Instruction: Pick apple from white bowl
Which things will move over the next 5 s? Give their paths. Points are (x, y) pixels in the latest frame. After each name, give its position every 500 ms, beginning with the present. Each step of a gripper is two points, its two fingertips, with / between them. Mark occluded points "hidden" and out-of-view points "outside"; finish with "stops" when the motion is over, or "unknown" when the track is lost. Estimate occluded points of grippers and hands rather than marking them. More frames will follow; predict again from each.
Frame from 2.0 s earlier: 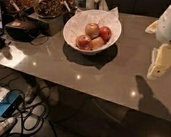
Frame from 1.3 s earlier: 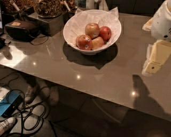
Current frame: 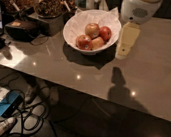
robot gripper with yellow fingers: (120, 58)/(122, 44) (107, 47)/(109, 34) (100, 40)/(102, 27) (95, 34)/(97, 23) (90, 28)/(92, 18) (88, 26)/(90, 17) (87, 25)/(89, 17) (86, 26)/(88, 18) (85, 25)/(88, 18) (87, 27)/(90, 20) (89, 31)/(92, 23)

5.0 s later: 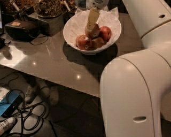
robot gripper with yellow fingers: (89, 31)/(92, 23) (90, 32)/(92, 24) (90, 33)/(92, 25) (91, 34)/(94, 26) (94, 36)/(96, 27) (94, 37)/(97, 28) (94, 38)/(96, 29) (93, 38)/(95, 29) (93, 37)/(95, 28) (92, 37)/(94, 28) (91, 36)/(92, 28)

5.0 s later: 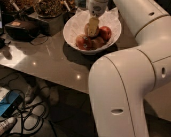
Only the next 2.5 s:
red-yellow apple with sticker: (92, 30) (91, 31) (90, 29) (87, 26) (84, 24) (81, 21)
robot gripper with yellow fingers: (91, 36)/(92, 28) (91, 36)/(92, 28) (89, 35)/(91, 27) (86, 33)/(88, 24) (83, 31)/(85, 22) (80, 28)/(81, 20)

